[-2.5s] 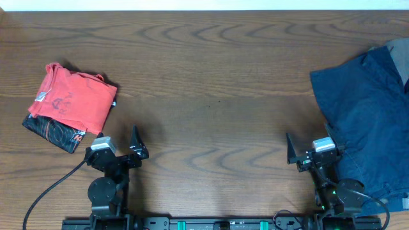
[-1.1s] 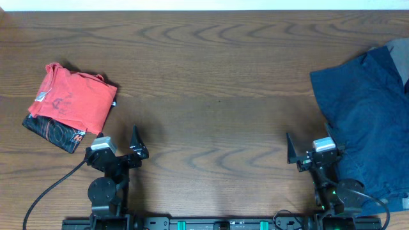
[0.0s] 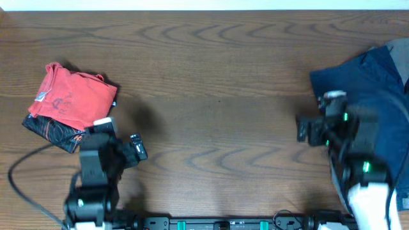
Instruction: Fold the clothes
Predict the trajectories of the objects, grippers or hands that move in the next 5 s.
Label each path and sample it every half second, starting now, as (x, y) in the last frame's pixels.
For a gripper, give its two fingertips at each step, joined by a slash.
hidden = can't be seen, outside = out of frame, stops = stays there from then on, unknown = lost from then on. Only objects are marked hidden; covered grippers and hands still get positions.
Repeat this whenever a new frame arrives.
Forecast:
navy blue shorts: (369, 123) (369, 123) (369, 123) (366, 116) (343, 107) (321, 97) (308, 92) (307, 92) (307, 93) (307, 93) (285, 91)
dark blue garment: (382, 137) (382, 137) (382, 137) (374, 134) (369, 130) (363, 126) (359, 124) stops
grey garment: (380, 120) (380, 120) (380, 120) (374, 118) (370, 116) (365, 114) stops
robot's left gripper: (106, 144)/(138, 135) (111, 143)/(143, 135) (112, 143)/(144, 135) (112, 143)/(144, 135) (112, 143)/(144, 135) (112, 142)/(144, 134) (123, 141)/(152, 134) (160, 131)/(185, 126) (211, 125)/(234, 126) (243, 129)/(249, 130) (213, 94)/(214, 93)
robot's right gripper: (299, 116)/(333, 113) (314, 111)/(340, 112) (332, 121)/(333, 121) (353, 76)/(353, 76) (354, 29)/(354, 29) (278, 22)/(278, 22) (249, 72)/(263, 72) (319, 74)/(354, 84) (342, 86)/(377, 101) stops

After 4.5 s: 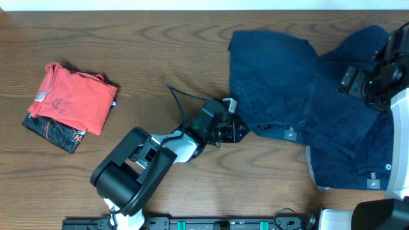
navy blue shorts: (307, 93) (285, 91) (203, 92) (195, 91) (195, 92) (195, 93) (195, 93) (195, 93) (197, 100) (192, 115) (190, 122)
dark blue garment: (358, 123) (358, 123) (358, 123) (358, 123) (358, 123) (358, 123) (358, 123) (358, 123) (371, 126) (388, 133) (385, 134)
grey garment: (362, 113) (362, 113) (362, 113) (362, 113) (362, 113) (362, 113) (362, 113) (362, 113) (373, 116) (388, 121) (386, 123)
robot's left gripper: (243, 129)/(249, 130) (213, 94)/(214, 93) (146, 113)/(161, 96) (170, 156)/(190, 140) (200, 161)/(200, 161) (156, 188)/(156, 188) (160, 174)/(179, 159) (191, 163)/(211, 150) (202, 170)/(203, 170) (158, 174)/(159, 174) (153, 190)/(154, 190)
robot's right gripper: (342, 87)/(377, 103) (342, 87)/(377, 102) (341, 88)/(377, 103) (337, 89)/(370, 101) (336, 90)/(369, 102) (335, 97)/(344, 100) (318, 102)/(339, 109) (312, 112)/(327, 117) (325, 119)/(341, 124) (367, 131)/(383, 149) (295, 79)/(313, 85)

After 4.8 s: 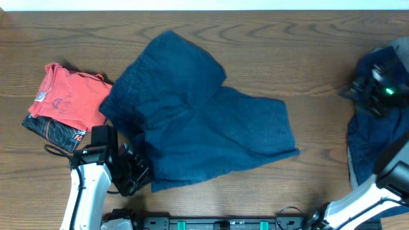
navy blue shorts: (190, 119) (190, 126) (190, 130) (203, 129) (215, 128) (217, 126) stops
robot's left gripper: (152, 179)/(153, 178) (154, 195)/(154, 195) (153, 191)/(153, 191) (152, 173)/(152, 172) (151, 174)/(152, 174) (151, 174)/(151, 174) (151, 174)/(151, 174) (151, 174)/(151, 174) (150, 168)/(150, 168) stops
robot's right gripper: (337, 91)/(353, 104) (241, 77)/(260, 77) (211, 84)/(211, 84) (234, 53)/(234, 53) (223, 90)/(238, 85) (265, 72)/(286, 77) (253, 74)/(273, 77) (262, 78)/(265, 79) (293, 40)/(293, 40) (266, 61)/(287, 62) (259, 72)/(275, 72)

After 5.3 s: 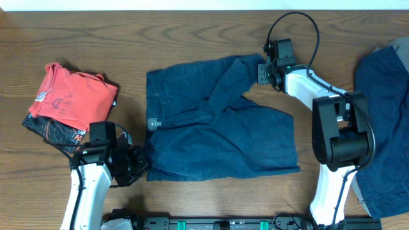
navy blue shorts: (217, 123) (220, 121) (224, 119) (225, 118) (226, 118) (231, 112) (233, 106) (232, 103) (231, 101) stops
robot's left gripper: (150, 167)/(150, 166) (149, 165)/(150, 164) (147, 148)/(147, 148) (147, 148)/(148, 147) (149, 156)/(150, 155) (161, 151)/(162, 151) (163, 144)/(164, 144) (163, 149)/(163, 148) stops
robot's right gripper: (263, 72)/(266, 72) (286, 48)/(286, 48) (291, 67)/(322, 68) (284, 97)/(314, 106) (265, 149)/(275, 150) (272, 112)/(279, 114) (288, 107)/(303, 111) (296, 138)/(315, 145) (299, 121)/(299, 121) (297, 122)/(313, 131) (290, 144)/(305, 154)

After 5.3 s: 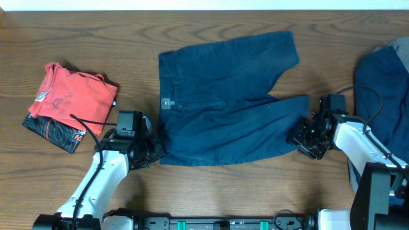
navy blue shorts: (229, 102) (228, 109) (227, 120) (235, 107) (240, 108) (244, 108) (241, 108) (233, 108) (226, 107) (216, 100) (207, 103)
robot's left gripper: (163, 151)/(163, 151) (168, 164)/(169, 164) (168, 177)/(169, 177) (144, 142)/(144, 142) (163, 152)/(177, 142) (197, 156)/(213, 148) (215, 157)/(215, 157) (200, 166)/(201, 166) (173, 146)/(174, 146) (151, 130)/(152, 129) (134, 146)/(146, 130)
robot's right gripper: (289, 142)/(297, 149) (296, 158)/(296, 158) (327, 134)/(327, 134) (315, 71)/(315, 71) (311, 84)/(311, 84) (314, 88)/(314, 88) (315, 92)/(315, 92) (342, 82)/(342, 82) (296, 47)/(296, 47) (253, 34)/(253, 34) (228, 61)/(252, 59)

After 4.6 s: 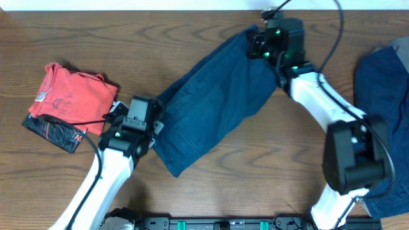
navy blue shorts: (214, 98) (206, 104) (206, 104) (216, 107) (232, 110) (236, 111) (229, 120) (213, 120) (207, 117) (215, 108) (212, 106)
robot's left gripper: (146, 128)/(147, 127) (135, 148)/(148, 131) (146, 148)/(161, 130) (149, 136)/(166, 120) (158, 133)/(179, 123) (171, 134)/(185, 130) (173, 148)/(174, 148) (176, 120)/(176, 120) (176, 117)/(176, 117) (177, 108)/(177, 108) (199, 84)/(200, 84)
robot's right gripper: (245, 33)/(245, 33) (236, 62)/(261, 61) (242, 74)/(257, 72) (259, 98)/(267, 98) (276, 108)/(286, 109) (281, 88)/(295, 90) (246, 111)/(247, 111) (195, 142)/(197, 140) (201, 133)/(207, 129) (246, 103)/(251, 102) (212, 134)/(215, 132)

